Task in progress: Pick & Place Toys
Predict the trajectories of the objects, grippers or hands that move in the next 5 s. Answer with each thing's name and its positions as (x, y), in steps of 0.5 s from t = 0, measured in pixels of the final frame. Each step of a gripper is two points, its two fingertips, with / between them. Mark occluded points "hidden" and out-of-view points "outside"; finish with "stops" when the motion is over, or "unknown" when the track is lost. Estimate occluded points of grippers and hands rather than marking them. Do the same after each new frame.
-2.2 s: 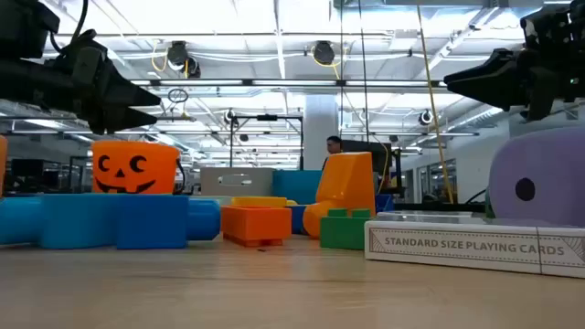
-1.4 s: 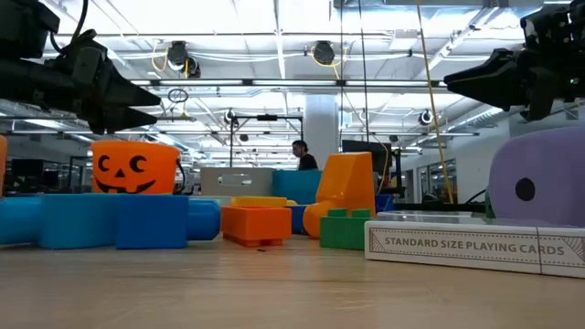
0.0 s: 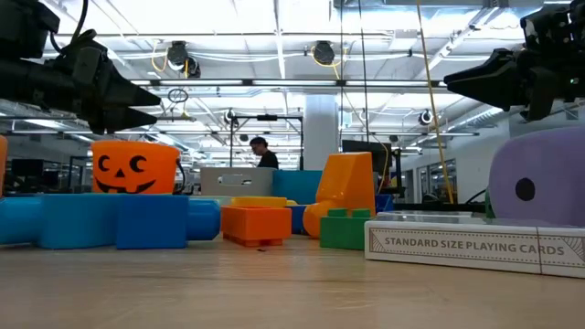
robot's left gripper: (158, 120)/(161, 102) (158, 120)/(161, 102) (158, 120)/(161, 102) (158, 118)/(161, 98) (160, 103)/(163, 74) (159, 106)/(164, 72) (165, 121)/(165, 77) (136, 162)/(163, 128) (125, 218)/(167, 191) (179, 193)/(210, 156) (175, 179)/(200, 157)

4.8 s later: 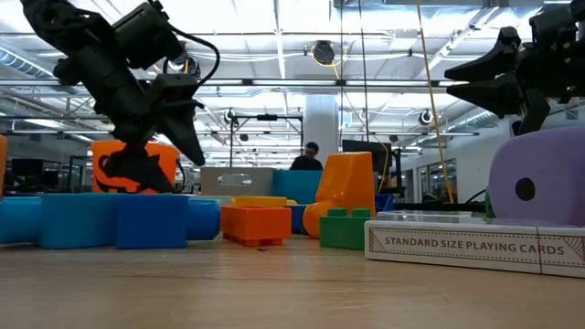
red toy block: hidden hidden hidden hidden (208, 182) (229, 141) (245, 123) hidden hidden hidden hidden
robot's left gripper: (176, 196)/(204, 164) (182, 184)/(202, 172) (171, 223)/(189, 221) (183, 216)/(194, 215) (197, 202)/(207, 199) (227, 139)/(240, 135) (242, 136)/(256, 131) (257, 168)/(267, 167) (257, 124)/(267, 120) (249, 118)/(264, 103) (208, 137)/(215, 124)

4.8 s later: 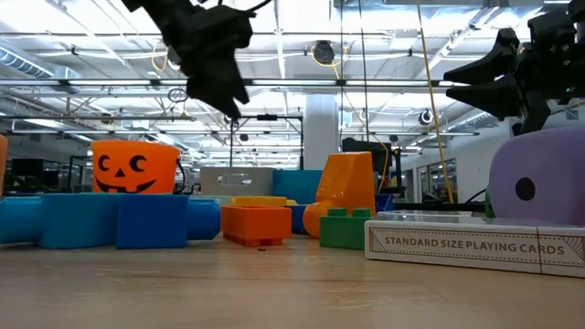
robot's left gripper: (238, 120)/(246, 104) (204, 160)/(203, 146) (180, 187)/(156, 184) (172, 216)/(146, 222) (186, 213)/(177, 215) (195, 209)/(187, 210) (198, 197)/(191, 198) (205, 194)/(202, 193) (212, 206)/(207, 208) (214, 214)/(209, 217) (213, 213)/(211, 215)

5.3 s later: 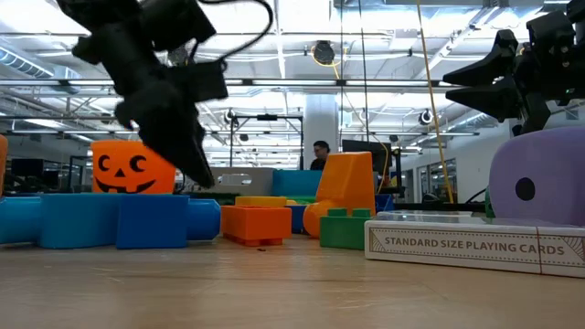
dark green toy block: (213, 205) (211, 208) (213, 197) (215, 185) (220, 169) (235, 138) (236, 147) (234, 167) (232, 178) stops
robot's left gripper: (214, 183)/(211, 183) (225, 142)/(226, 139) (224, 211)/(218, 208) (220, 220)/(218, 222) (226, 161)/(228, 159) (237, 135)/(242, 134) (238, 179)/(245, 178) (239, 185)/(245, 184) (234, 188)/(240, 187) (229, 190)/(236, 190) (238, 191)/(245, 190)

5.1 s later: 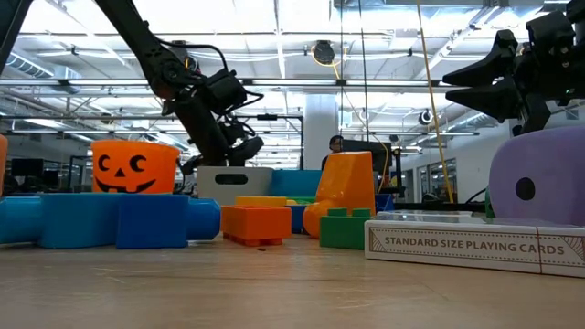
robot's left gripper: (238, 191)/(247, 189) (232, 192)/(242, 191) (231, 189)/(250, 186) (236, 137)/(251, 125) (167, 141)/(169, 122) (135, 164)/(122, 155) (107, 200)/(90, 199) (148, 187)/(144, 190) (147, 190)/(136, 194) (150, 198)/(141, 205) (168, 190)/(158, 196)

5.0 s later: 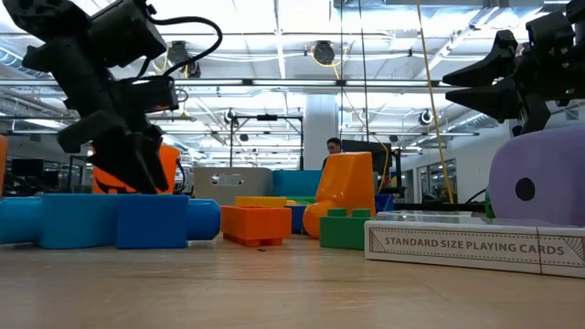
lime green toy block: hidden hidden hidden (185, 183) (229, 132) (232, 144) (233, 175) (231, 183) hidden hidden hidden
robot's left gripper: (168, 190)/(158, 196) (173, 210)/(163, 214) (173, 217)/(169, 219) (200, 191)/(203, 189) (244, 125)/(253, 123) (235, 145)/(247, 142) (233, 179)/(247, 177) (235, 189)/(249, 188) (235, 189)/(251, 188) (248, 147)/(262, 144) (241, 116)/(249, 104)

